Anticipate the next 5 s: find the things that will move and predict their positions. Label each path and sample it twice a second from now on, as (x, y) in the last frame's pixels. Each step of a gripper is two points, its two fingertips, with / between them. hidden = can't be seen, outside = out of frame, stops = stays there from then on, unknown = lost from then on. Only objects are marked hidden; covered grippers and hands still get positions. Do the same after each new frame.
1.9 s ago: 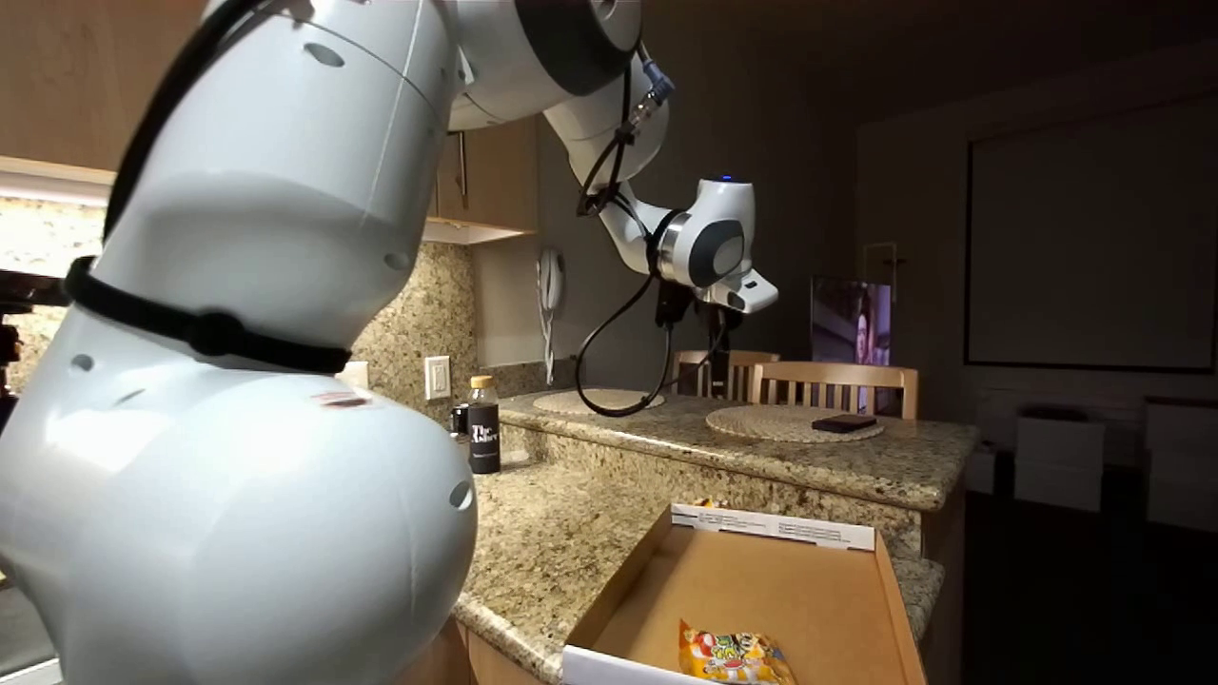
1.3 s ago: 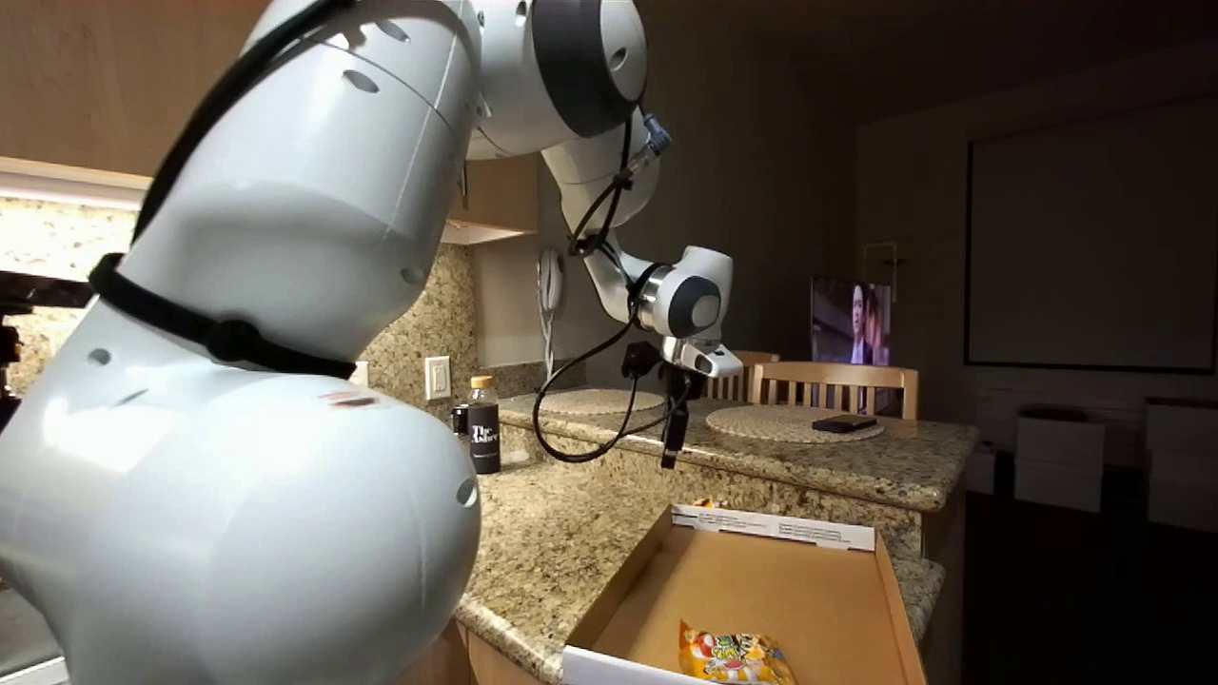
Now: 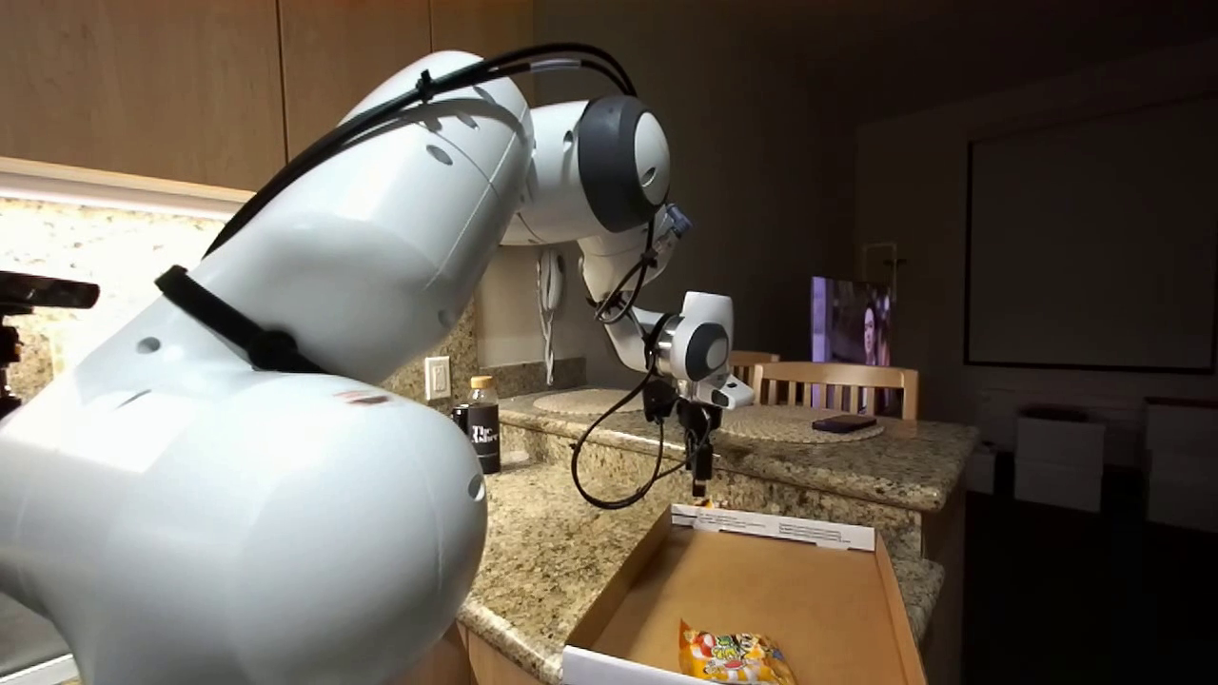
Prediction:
shallow cardboard box: (754, 607) (754, 607) (754, 607) (754, 607) (756, 609) (757, 610) (762, 611) (770, 611) (778, 611) stops
gripper: (699, 495)/(692, 471) (697, 497)/(690, 473) (690, 494)/(683, 470) (701, 498)/(691, 475) (691, 526)/(679, 502) (697, 520)/(683, 493) (707, 516)/(690, 491) (714, 509)/(690, 490) (724, 506)/(694, 492) (733, 500)/(700, 491) (733, 509)/(701, 500)

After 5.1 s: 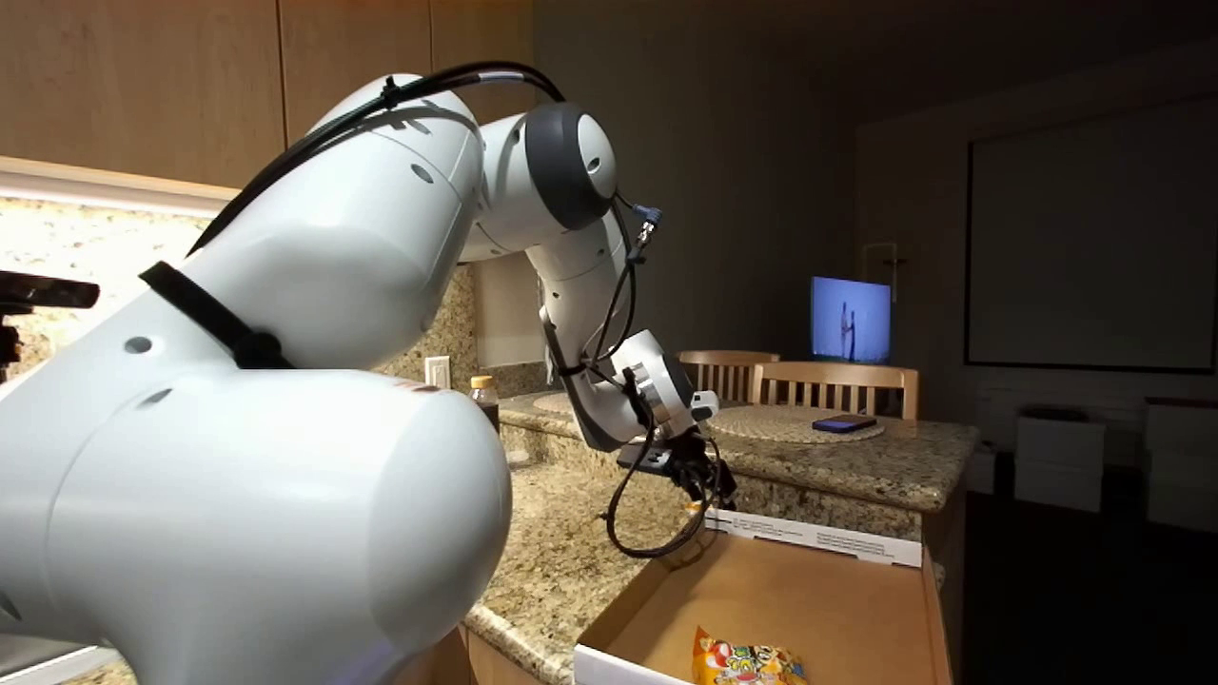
orange snack packet: (708, 510) (709, 510) (695, 506) (655, 474) (666, 411) (715, 392) (743, 399) (759, 401) (765, 394) (768, 412) (757, 421)
gripper: (731, 512)/(703, 504) (721, 510)/(708, 507) (696, 500)/(694, 499) (652, 472)/(651, 472) (662, 400)/(661, 400) (723, 389)/(722, 389) (760, 402)/(755, 395) (758, 401)/(748, 382) (766, 394)/(752, 369) (771, 411)/(760, 387) (761, 419)/(753, 401)

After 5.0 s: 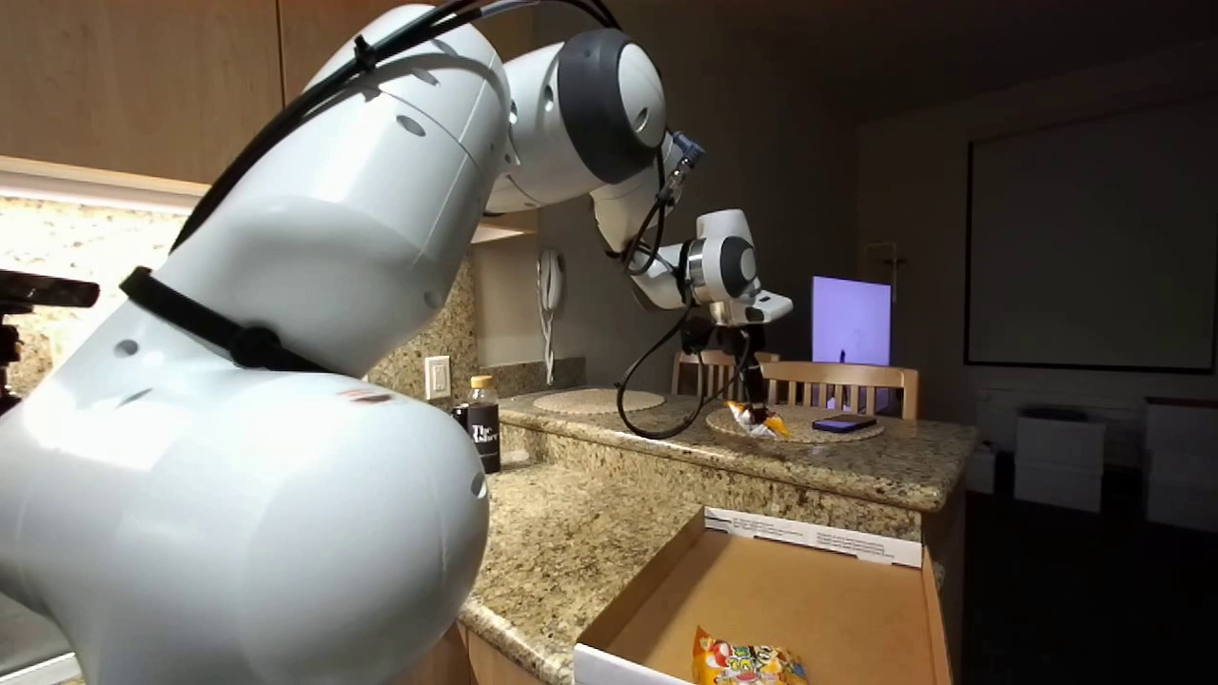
orange snack packet: (757, 421) (737, 537) (737, 537) (737, 537) (737, 537) (738, 538) (737, 538) (737, 536) stops
gripper: (761, 419)/(753, 401) (753, 422)/(749, 412) (743, 432)/(740, 425) (738, 435)/(736, 429) (730, 520)/(726, 508) (734, 550)/(728, 529) (757, 534)/(747, 507) (765, 530)/(751, 501) (766, 534)/(758, 515) (761, 527)/(752, 506) (762, 523)/(748, 493)

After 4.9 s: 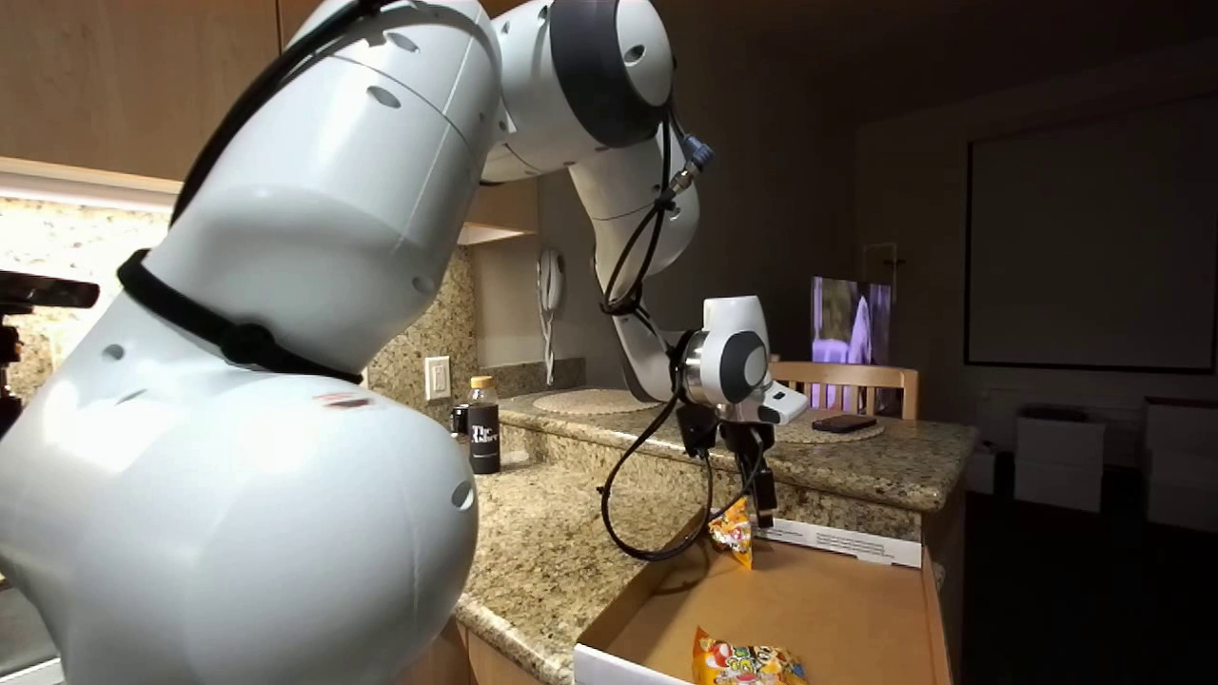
orange snack packet: (733, 531) (722, 531) (716, 527) stops
gripper: (765, 525)/(752, 495) (747, 522)/(733, 492) (740, 522)/(733, 505) (736, 512)/(735, 510) (726, 500)/(724, 494) (720, 512)/(711, 493) (708, 516)/(696, 490) (718, 528)/(706, 501) (724, 511)/(720, 485) (722, 526)/(720, 501) (725, 529)/(723, 511)

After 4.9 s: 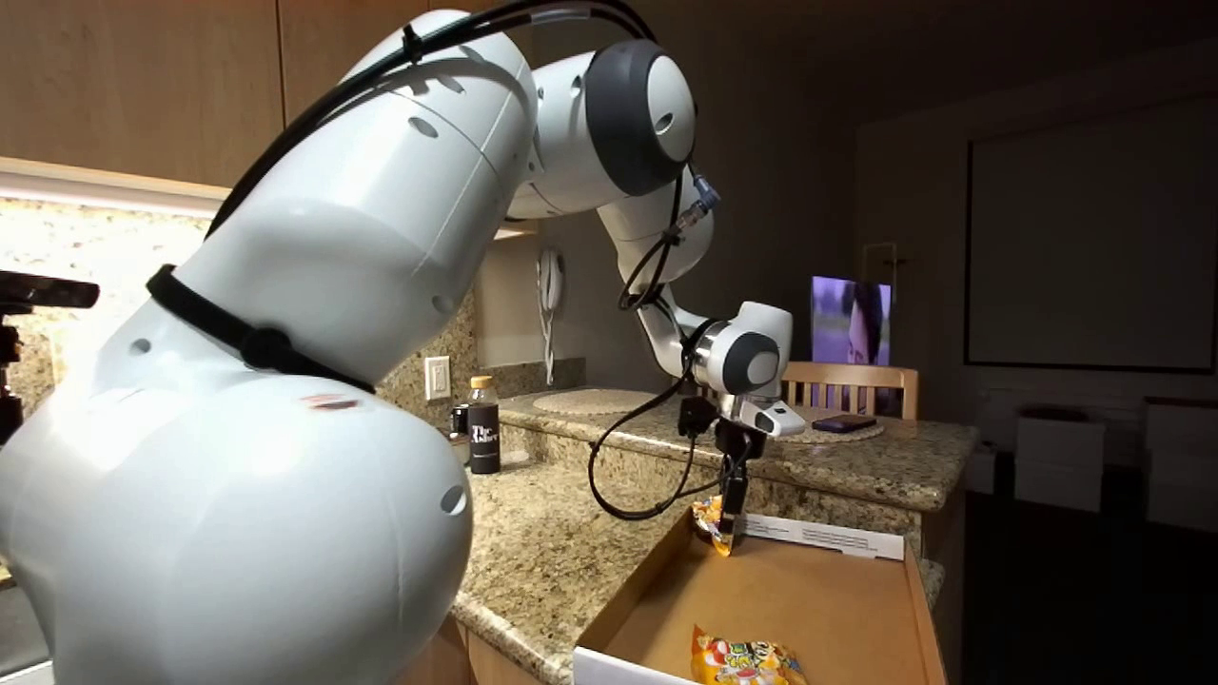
orange snack packet: (714, 523) (705, 525) (701, 504) (700, 477) (763, 404) (821, 431) (832, 440) stops
gripper: (725, 531)/(724, 511) (719, 523)/(719, 516) (711, 517)/(711, 516) (711, 476)/(711, 475) (776, 393)/(775, 392) (835, 376)/(835, 359) (815, 389)/(817, 355) (774, 414)/(780, 384) (732, 507)/(744, 480) (725, 600)/(745, 572) (672, 670)/(709, 654)

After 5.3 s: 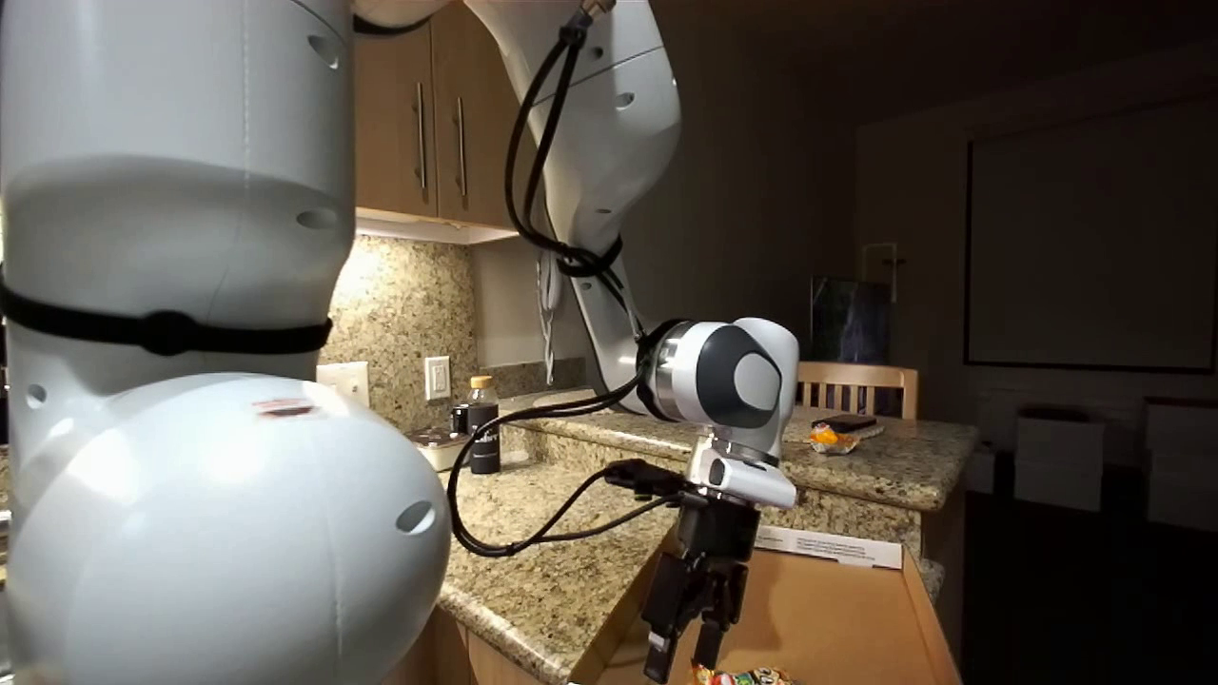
orange snack packet: (746, 681) (746, 681) (751, 682) (762, 681) (776, 679) (781, 675) (793, 617) (796, 450) (797, 397) (807, 482) (813, 533)
gripper: (658, 680)/(703, 669) (688, 680)/(736, 665) outside/(761, 678) outside/(774, 660) (755, 683)/(775, 662) (768, 670)/(770, 668) (776, 622)/(777, 621) (786, 446)/(786, 445) (779, 275)/(778, 266) (818, 264)/(818, 237) (776, 350)/(781, 315)

